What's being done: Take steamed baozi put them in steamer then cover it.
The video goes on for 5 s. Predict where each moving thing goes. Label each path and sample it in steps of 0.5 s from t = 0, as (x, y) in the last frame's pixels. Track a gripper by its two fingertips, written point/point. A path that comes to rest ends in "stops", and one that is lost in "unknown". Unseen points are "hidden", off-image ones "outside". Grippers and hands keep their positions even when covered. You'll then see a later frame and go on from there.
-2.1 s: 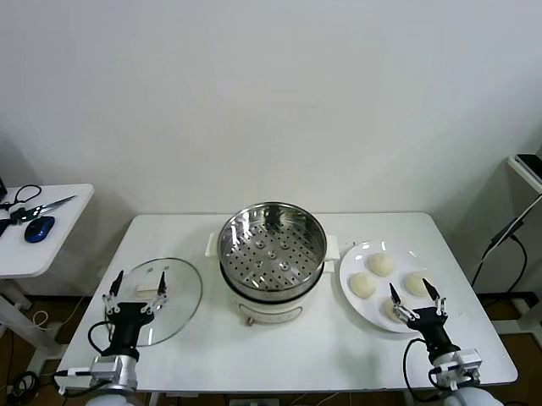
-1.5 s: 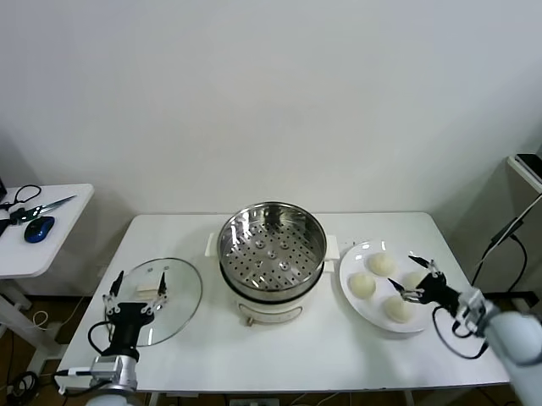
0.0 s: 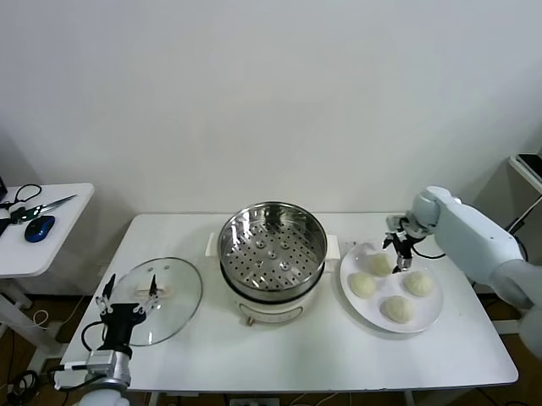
white baozi: (382, 264) (381, 264) (378, 253) (359, 218) (314, 194) (279, 212) (272, 238) stops
robot's left gripper: (113, 275)/(153, 275) (113, 276)/(152, 276) (111, 278)/(151, 277) (113, 278)/(153, 278) (116, 280)/(156, 281) (112, 281)/(152, 281) (110, 285)/(150, 284) (110, 285)/(150, 284) (110, 282)/(151, 282) (111, 282)/(152, 283) (109, 287)/(150, 287)
robot's right gripper: (384, 253)/(392, 278) (381, 259)/(388, 279) (380, 249)/(387, 268) (352, 199)/(365, 218) (289, 185)/(311, 198) (263, 218)/(287, 224) (262, 238)/(286, 241) (261, 229)/(292, 233) (302, 201)/(328, 222) (357, 242)/(368, 271) (368, 270)/(377, 299)

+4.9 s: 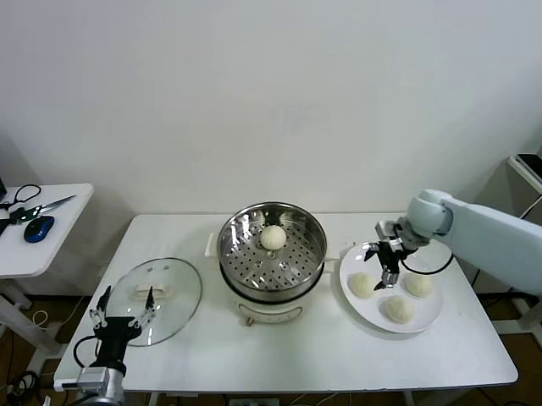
white baozi: (362, 285) (362, 285) (362, 285) (366, 270) (322, 239) (279, 208) (253, 232) (248, 255) (250, 261) stops
robot's left gripper: (109, 286)/(150, 287) (111, 290)/(152, 290) (111, 291)/(152, 291) (113, 290)/(154, 291) (121, 290)/(161, 291) (126, 290)/(166, 292) (124, 293)/(164, 295) (124, 294)/(164, 295) (124, 294)/(164, 296) (124, 292)/(164, 294) (120, 292)/(161, 293)
robot's right gripper: (368, 267)/(377, 296) (365, 274)/(372, 302) (362, 278)/(368, 300) (367, 255)/(372, 277) (343, 189)/(347, 212) (274, 192)/(278, 216) (249, 230)/(254, 253) (248, 249)/(253, 272) (253, 240)/(260, 269) (311, 221)/(321, 250) (381, 259)/(392, 290)

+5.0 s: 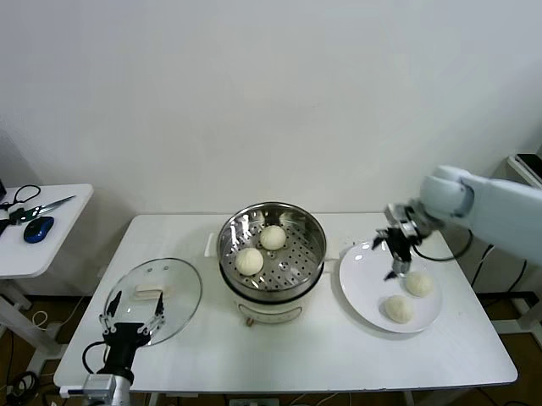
white baozi: (399, 309) (399, 309) (399, 309) (394, 299) (371, 256) (348, 212) (298, 246) (277, 267) (274, 278) stops
robot's left gripper: (120, 292)/(161, 293) (118, 298)/(158, 299) (116, 302)/(157, 303) (117, 303)/(158, 303) (117, 305)/(158, 305) (117, 306)/(158, 307) (116, 306)/(157, 307) (115, 310)/(155, 310) (116, 310)/(156, 311) (119, 309)/(159, 310) (120, 304)/(160, 305)
robot's right gripper: (381, 259)/(392, 290) (402, 290)/(413, 321) (397, 299)/(408, 329) (396, 299)/(406, 323) (384, 263)/(399, 285) (330, 210)/(356, 221) (273, 247)/(301, 248) (265, 281)/(293, 278) (261, 277)/(296, 274) (280, 230)/(311, 243) (368, 223)/(383, 252)

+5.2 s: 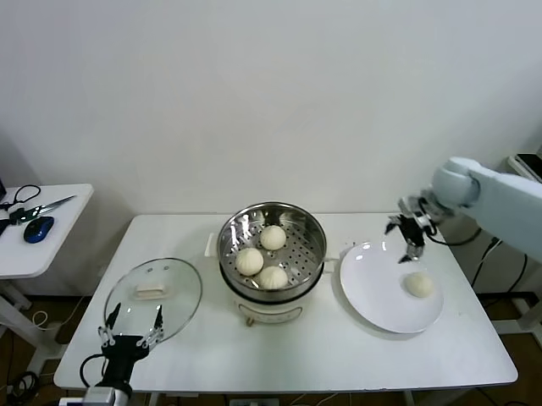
white baozi: (418, 283) (418, 283) (418, 283) (418, 281) (405, 256) (358, 216) (314, 213) (301, 239) (296, 250) stops
robot's left gripper: (120, 304)/(160, 305) (120, 306)/(160, 308) (117, 309)/(158, 310) (118, 309)/(158, 310) (120, 308)/(160, 309) (132, 298)/(171, 301) (141, 292)/(181, 297) (142, 293)/(181, 298) (143, 292)/(182, 298) (142, 292)/(181, 298) (134, 284)/(175, 289)
robot's right gripper: (392, 241)/(404, 270) (425, 268)/(435, 296) (420, 273)/(429, 301) (418, 277)/(426, 301) (410, 254)/(416, 275) (355, 199)/(359, 221) (303, 206)/(307, 229) (295, 236)/(300, 258) (296, 241)/(303, 268) (293, 221)/(299, 249) (297, 180)/(293, 211)

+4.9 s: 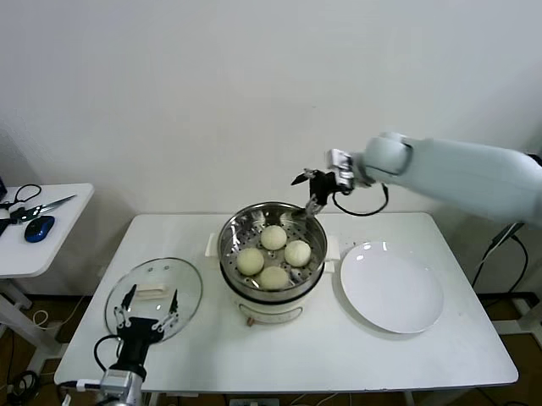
glass lid with white handle: (153, 301) (153, 301) (153, 301) (153, 301) (153, 301) (153, 301) (153, 301) (147, 298) (134, 288) (127, 262) (176, 237)
robot's left gripper: (136, 286)/(176, 290) (127, 280)/(168, 285) (117, 272)/(156, 284) (127, 269)/(146, 292) (141, 275)/(151, 297) (143, 267)/(152, 288) (145, 263)/(152, 279) (147, 273)/(148, 277) (131, 262)/(132, 264) (114, 229)/(116, 231) (170, 199)/(171, 202)
robot's right gripper: (294, 186)/(294, 217) (316, 168)/(299, 195) (357, 188)/(331, 205) (386, 230)/(358, 242) (398, 253)/(370, 264) (400, 265)/(371, 276) (399, 268)/(371, 280) (399, 268)/(371, 280) (407, 265)/(379, 277) (409, 261)/(381, 273) (411, 259)/(383, 271)

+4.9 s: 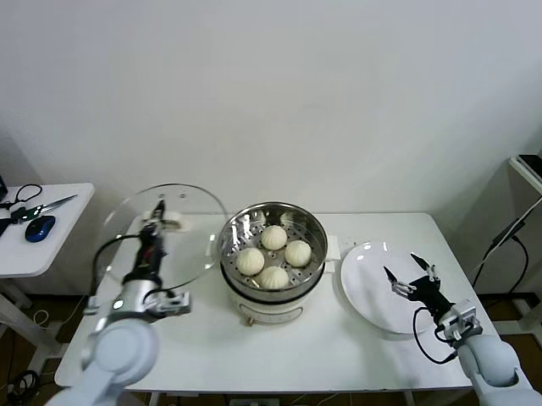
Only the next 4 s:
glass lid with white handle: (163, 237) (229, 236) (273, 237) (274, 244) stops
robot's left gripper: (154, 202)/(155, 205) (225, 202)/(225, 204) (267, 202)/(267, 205) (273, 209)/(273, 211) (272, 213)/(272, 215) (270, 213)/(271, 215) (271, 212)/(272, 220) (259, 208)/(265, 232) (199, 214)/(219, 238)
robot's right gripper: (409, 259)/(381, 271) (416, 262)/(388, 274) (422, 265)/(394, 277) (422, 266)/(394, 278) (422, 266)/(394, 278) (422, 266)/(394, 279) (423, 265)/(395, 277) (424, 263)/(395, 274) (421, 262)/(392, 273)

